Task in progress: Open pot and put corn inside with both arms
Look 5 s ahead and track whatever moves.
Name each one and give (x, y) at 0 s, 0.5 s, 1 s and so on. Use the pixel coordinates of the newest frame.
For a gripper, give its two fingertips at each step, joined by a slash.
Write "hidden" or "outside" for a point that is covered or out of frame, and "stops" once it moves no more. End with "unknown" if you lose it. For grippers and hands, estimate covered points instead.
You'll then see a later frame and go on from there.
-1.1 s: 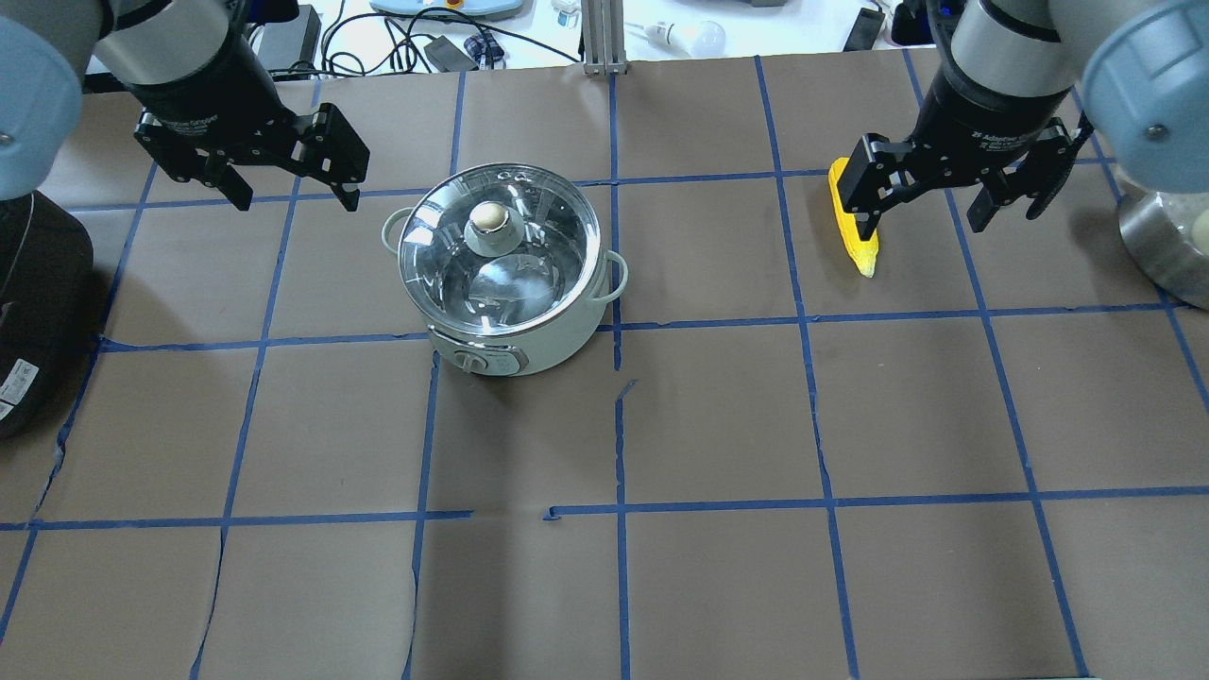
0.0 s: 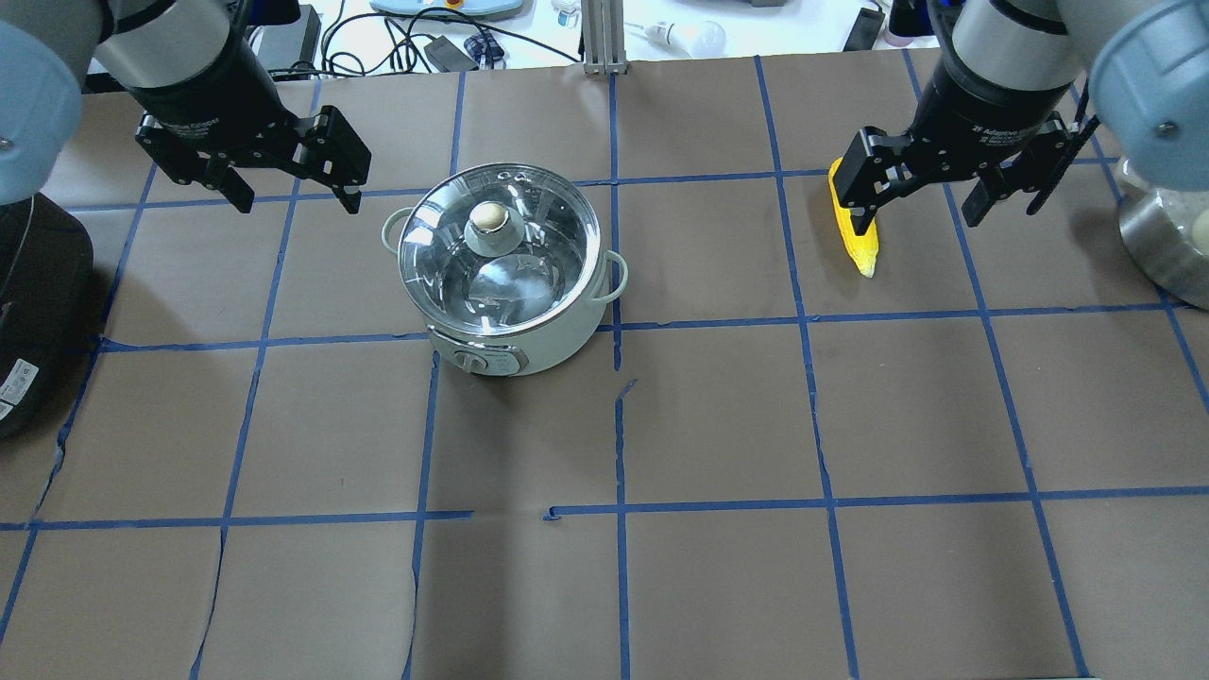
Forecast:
glass pot lid: (501, 247) (501, 247) (501, 247) (501, 247) (501, 247) (501, 247) (501, 247) (501, 247) (501, 247) (494, 241) (440, 209)
robot's left gripper: (256, 206)/(354, 206) (254, 205)/(352, 205) (255, 204)/(353, 203) (250, 197)/(349, 195) (306, 178)/(403, 166) (439, 192)/(521, 182) (446, 204)/(523, 195) (455, 217)/(524, 208) (461, 225)/(522, 218) (471, 223)/(510, 219) (428, 177)/(470, 169)
robot's right gripper: (861, 226)/(963, 218) (862, 225)/(964, 217) (860, 232)/(961, 224) (862, 233)/(963, 225) (850, 244)/(947, 237) (845, 210)/(936, 205) (841, 183)/(919, 181) (824, 187)/(893, 185) (822, 203)/(886, 200) (825, 217)/(885, 213) (836, 220)/(878, 219)

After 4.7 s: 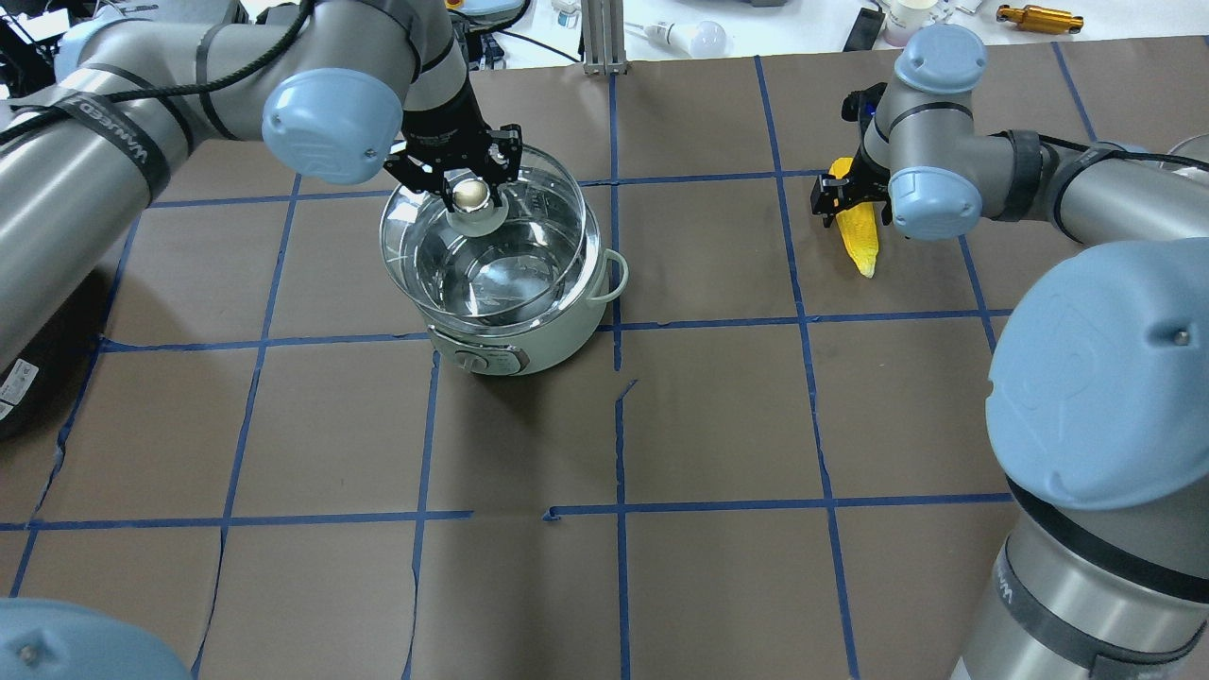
glass pot lid: (484, 232) (399, 187) (286, 227) (228, 274) (230, 305) (234, 319) (239, 331) (243, 336) stops
yellow corn cob: (854, 217) (859, 197) (753, 161) (623, 164) (531, 205) (520, 238) (510, 266) stops
robot's left gripper: (455, 205)/(495, 199) (375, 159)/(418, 151) (237, 189)/(278, 183) (192, 258)/(227, 256) (202, 286)/(237, 285) (208, 301)/(242, 297) (211, 313)/(245, 309) (213, 317)/(250, 313) (210, 296)/(271, 287) (218, 225)/(298, 211) (269, 186)/(364, 175)
robot's right gripper: (830, 219)/(887, 217) (845, 207)/(873, 206) (784, 144)/(810, 145) (596, 147)/(624, 147) (504, 203)/(531, 201) (495, 239)/(525, 236) (471, 229)/(543, 224) (536, 161)/(616, 165) (691, 138)/(781, 146) (775, 170)/(870, 171) (794, 199)/(894, 199)

